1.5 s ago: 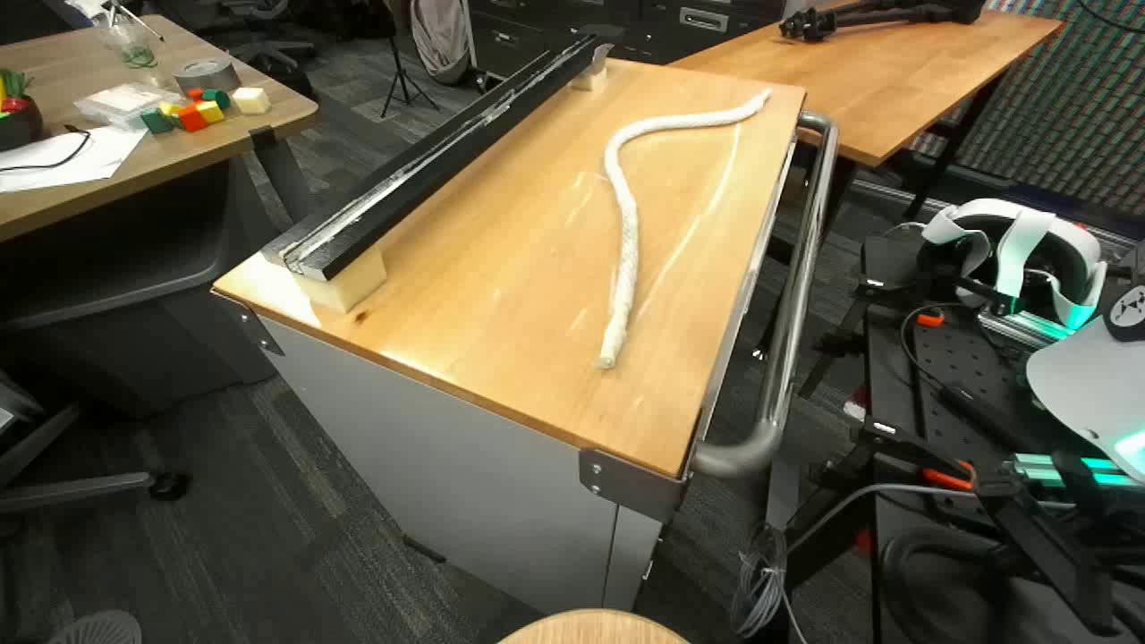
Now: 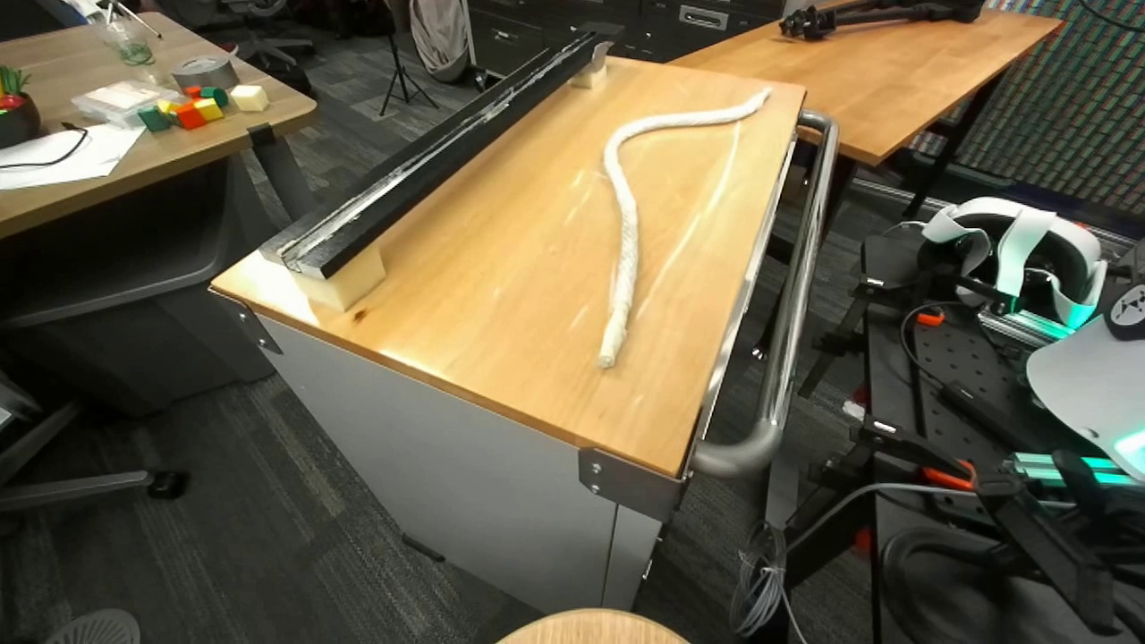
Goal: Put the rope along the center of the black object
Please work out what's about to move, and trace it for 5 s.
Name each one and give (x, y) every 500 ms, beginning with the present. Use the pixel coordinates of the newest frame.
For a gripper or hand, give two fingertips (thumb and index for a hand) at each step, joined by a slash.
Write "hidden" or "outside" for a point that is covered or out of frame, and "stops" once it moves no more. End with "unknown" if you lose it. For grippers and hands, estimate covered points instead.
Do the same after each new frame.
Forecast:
white rope: (641, 193) (641, 193) (641, 193) (641, 193) (641, 193) (641, 193) (638, 192) (628, 184) (602, 147) (584, 100) (547, 88)
human hand: outside outside outside outside outside outside outside outside outside (1065, 140)/(1068, 152) (1009, 152)/(1009, 165)
gripper: outside (794, 23)/(718, 27) (750, 61)/(666, 70) (735, 101)/(650, 122) (692, 173)/(614, 208) (664, 220)/(595, 255) (628, 233)/(594, 249) (601, 224)/(594, 226) (563, 121)/(556, 120) (542, 48)/(535, 45) (484, 18)/(476, 16)

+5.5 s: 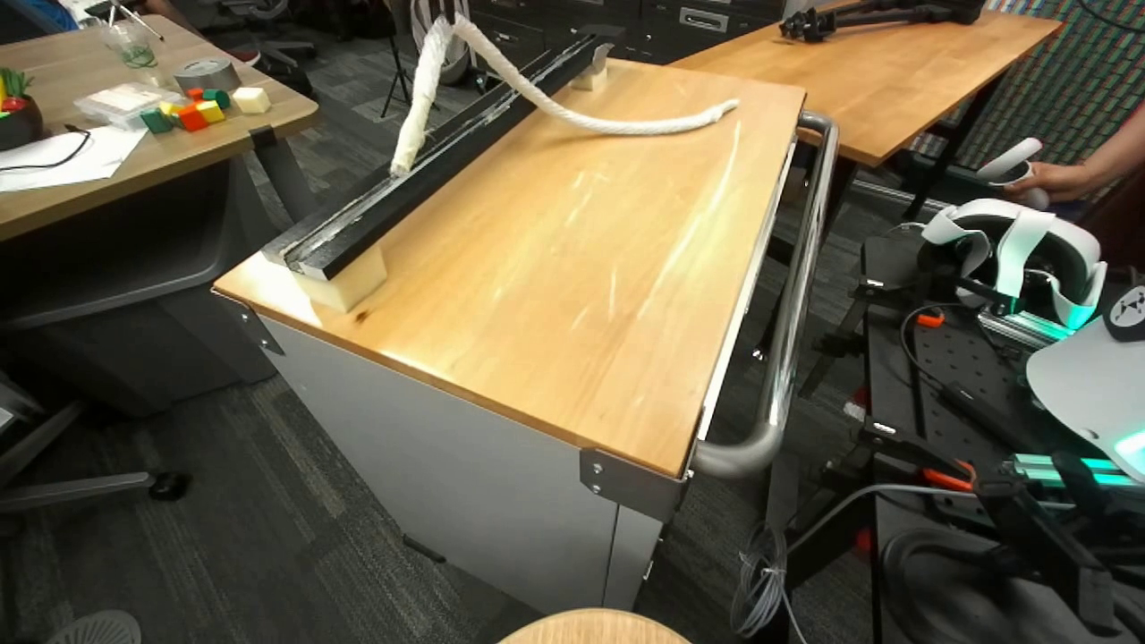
white rope: (530, 91) (520, 106) (511, 118) (502, 121) (494, 123) (490, 119) (487, 125) (483, 136) stops
human hand: (1007, 184)/(1013, 191) (1007, 187)/(1014, 194) (1008, 190)/(1014, 197) (1015, 193)/(1015, 201) (1023, 196)/(1019, 206) (1035, 202)/(1030, 214) (1055, 210)/(1048, 222) (1075, 218)/(1074, 231) (1089, 227)/(1091, 239) (1094, 232)/(1096, 244) (1096, 239)/(1098, 250)
gripper: (449, 21)/(442, 21) (428, 65)/(421, 66) (408, 76)/(400, 77) (396, 76)/(389, 76) (388, 95)/(380, 95) (381, 79)/(373, 79) (389, 108)/(382, 108) (386, 131)/(379, 133) (399, 148)/(392, 150) (414, 146)/(404, 149) (418, 152)/(413, 154)

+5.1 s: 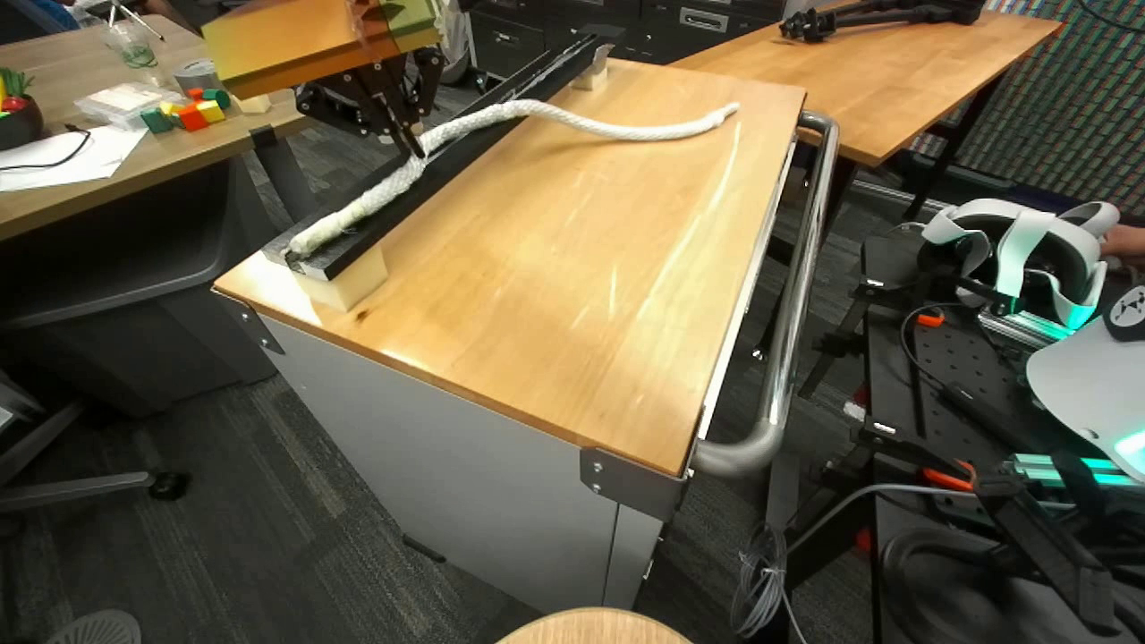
human hand: (1097, 240)/(1099, 250) (1092, 243)/(1095, 254) (1107, 188)/(1111, 202) (1124, 130)/(1127, 145) outside outside outside outside outside outside outside
gripper: (417, 152)/(413, 154) (415, 155)/(410, 157) (413, 153)/(407, 155) (440, 131)/(396, 145) outside outside (528, 14)/outside (622, 122)/(554, 86) (648, 124)/(580, 95) (699, 92)/(635, 69) (706, 94)/(643, 73)

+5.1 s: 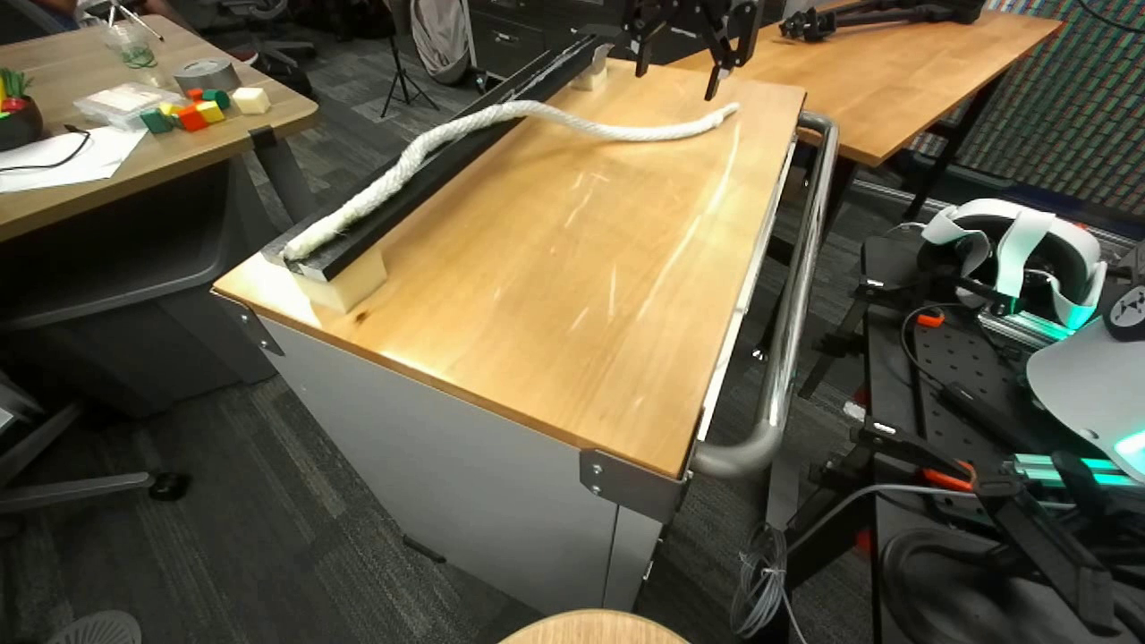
white rope: (487, 141) (487, 141) (487, 141) (486, 141) (475, 139) (464, 137) (453, 137) (442, 142) (431, 147) stops
gripper: (706, 99)/(642, 78) (710, 105)/(646, 84) (727, 118)/(669, 98) (714, 136)/(689, 127) (702, 131)/(696, 129) (672, 79)/(666, 76) (614, 1)/outside outside outside outside outside

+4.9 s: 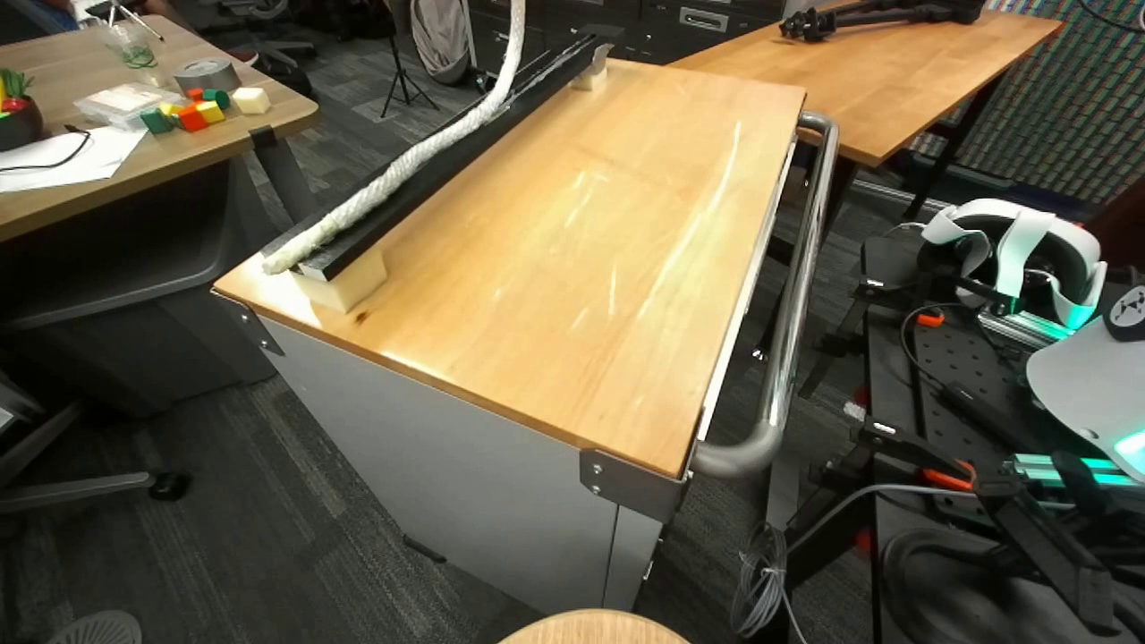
gripper: outside outside outside outside outside outside outside outside (568, 5)/(563, 5) (559, 23)/(554, 22) (563, 27)/(559, 26)

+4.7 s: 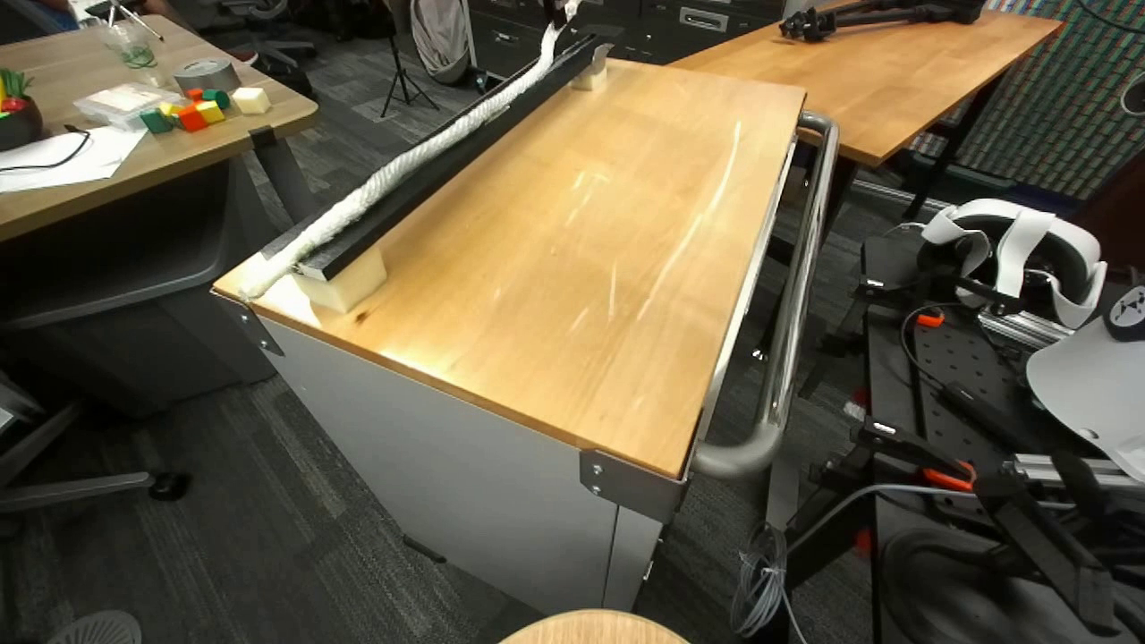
gripper: (561, 26)/(557, 25) (564, 27)/(560, 26) (566, 31)/(561, 30) (571, 39)/(567, 39) (578, 39)/(574, 39) (567, 34)/(563, 33) (572, 42)/(568, 41) (568, 45)/(564, 45) (568, 54)/(562, 54) stops

